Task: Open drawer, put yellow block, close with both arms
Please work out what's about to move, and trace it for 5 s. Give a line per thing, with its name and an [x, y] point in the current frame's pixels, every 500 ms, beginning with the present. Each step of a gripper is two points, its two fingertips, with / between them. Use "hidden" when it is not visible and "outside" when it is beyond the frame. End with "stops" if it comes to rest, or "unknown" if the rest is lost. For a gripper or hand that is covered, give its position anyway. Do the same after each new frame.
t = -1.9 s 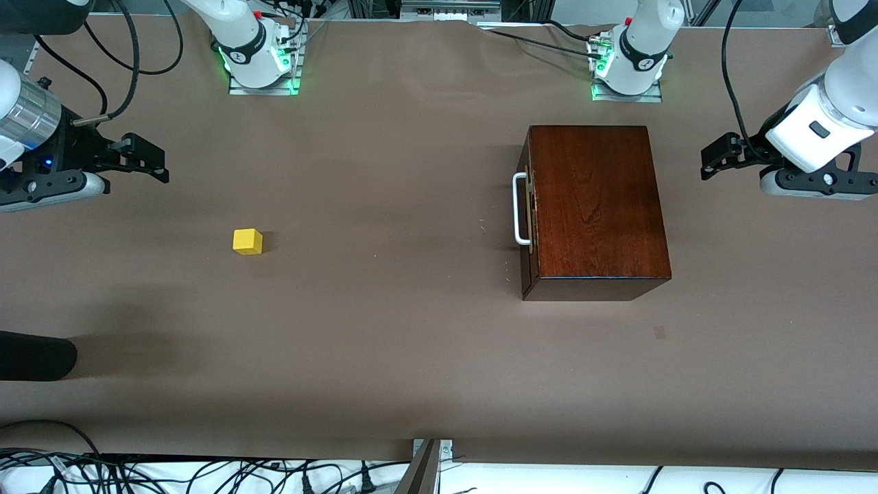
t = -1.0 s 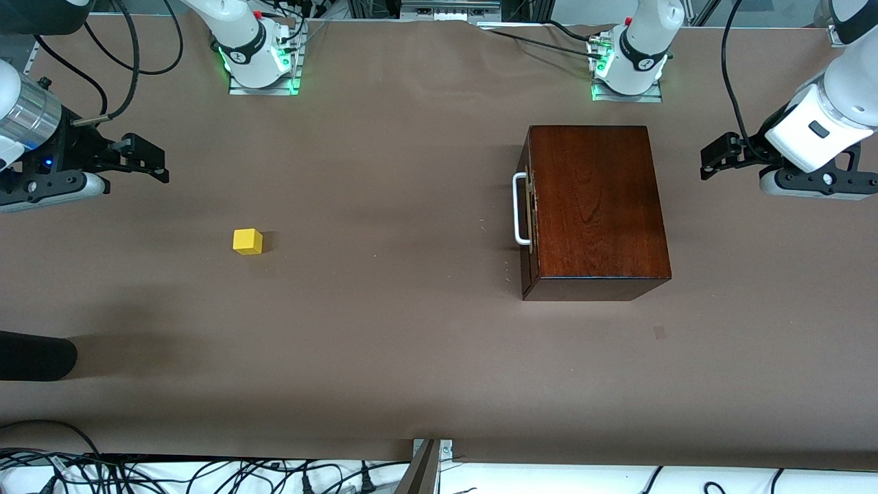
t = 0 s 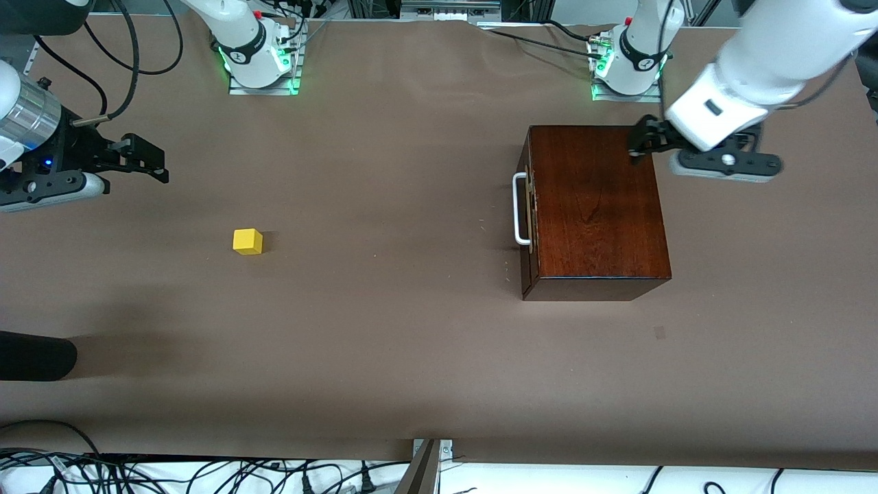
wooden drawer with white handle: [582, 210] [582, 210] [582, 210] [582, 210] [582, 210] [582, 210] [577, 210] [559, 210] [538, 210] [527, 210] [524, 210]
robot's left gripper: [634, 159]/[689, 164] [527, 162]/[577, 160] [483, 175]/[527, 173] [481, 189]/[521, 185] [484, 201]/[521, 197] [486, 210]/[523, 206] [480, 216]/[516, 210] [458, 216]/[495, 213] [437, 207]/[474, 206] [419, 202]/[457, 202] [463, 177]/[508, 180]
robot's right gripper: [110, 189]/[164, 179] [110, 189]/[164, 179] [110, 189]/[164, 179] [109, 189]/[163, 179] [108, 189]/[162, 180] [108, 189]/[162, 180] [108, 189]/[162, 180] [108, 190]/[162, 180] [106, 190]/[161, 181] [115, 202]/[168, 193] [125, 214]/[177, 205]

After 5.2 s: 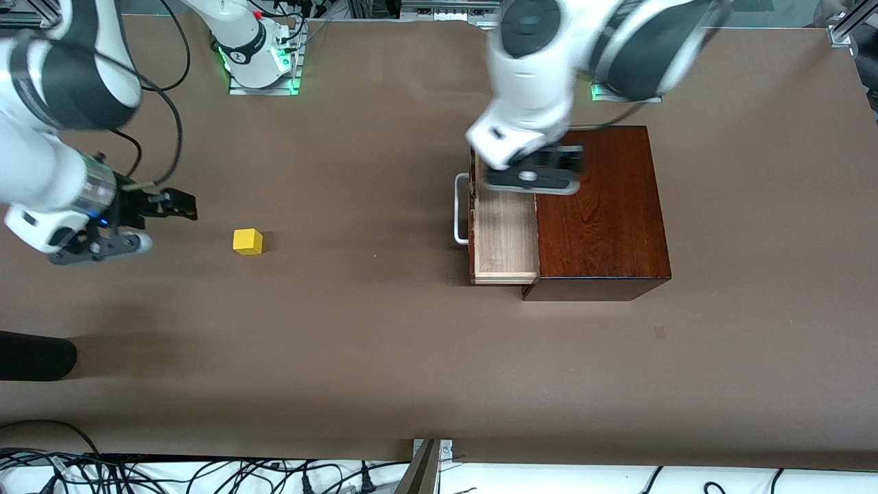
yellow block: [247, 242] [247, 242] [247, 242] [247, 242] [246, 242] [246, 241] [267, 236] [289, 230] [398, 198] [485, 174] [499, 175]
robot's left gripper: [508, 174]/[558, 177] [624, 181]/[682, 184] [712, 194]/[770, 198] [718, 182]/[773, 184] [715, 177]/[770, 179] stops
robot's right gripper: [144, 224]/[192, 216] [181, 245]/[223, 239] [205, 246]/[243, 241] [218, 240]/[254, 236] [225, 241]/[259, 238] [234, 242]/[254, 241] [224, 240]/[246, 234] [256, 235]/[280, 220] [399, 203]/[413, 182] [484, 182]/[491, 161] [498, 186]/[500, 165]

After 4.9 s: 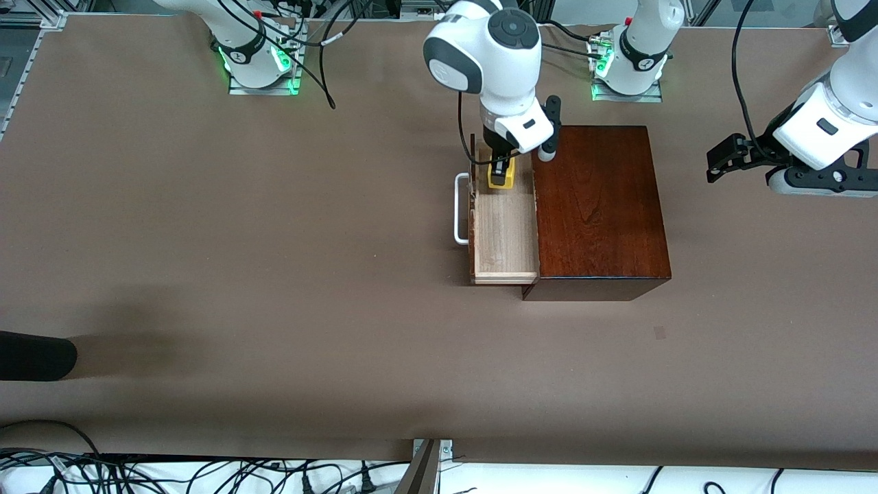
yellow block: [501, 173] [494, 183] [491, 188] [491, 188] [491, 188] [491, 188] [491, 188] [491, 188] [491, 188] [492, 188] hidden
wooden drawer with white handle: [524, 210] [524, 210] [524, 210] [524, 210] [524, 210] [524, 210] [524, 210] [524, 210] [524, 210] [531, 210] [571, 210]
robot's left gripper: [711, 176]/[765, 179] [711, 176]/[765, 179] [711, 176]/[765, 179] [710, 176]/[765, 179] [704, 174]/[759, 178] [619, 141]/[668, 158] [503, 122]/[535, 157] [436, 154]/[452, 194] [427, 186]/[428, 223] [455, 187]/[453, 223] [497, 192]/[499, 230]
robot's right gripper: [499, 183]/[502, 163] [493, 194]/[494, 174] [490, 198]/[490, 178] [490, 205]/[490, 173] [471, 217]/[477, 180] [341, 260]/[374, 217] [191, 258]/[243, 223] [127, 208]/[181, 183] [132, 189]/[184, 171] [111, 188]/[165, 176] [107, 186]/[162, 178]

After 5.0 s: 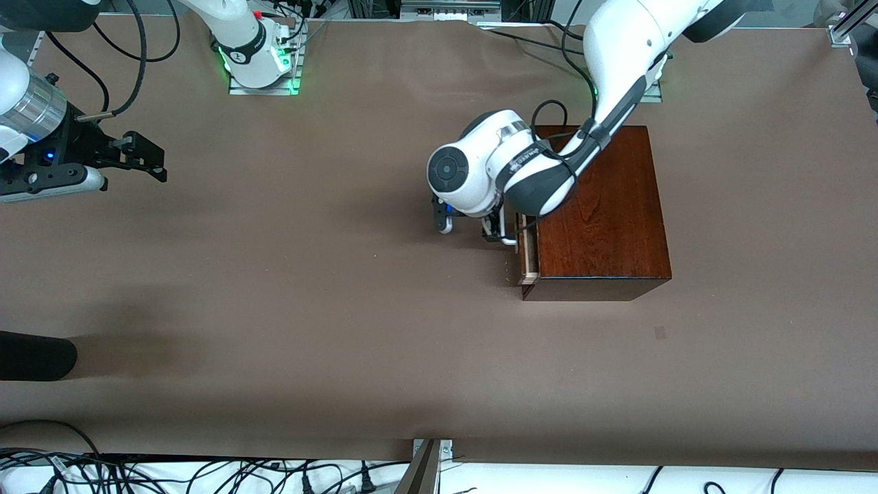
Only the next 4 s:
robot's left gripper: [496, 192]/[498, 230] [507, 192]/[510, 230] [507, 191]/[512, 231] [575, 183]/[596, 227] [669, 174]/[712, 212] [706, 165]/[763, 172] [725, 162]/[780, 160] stops

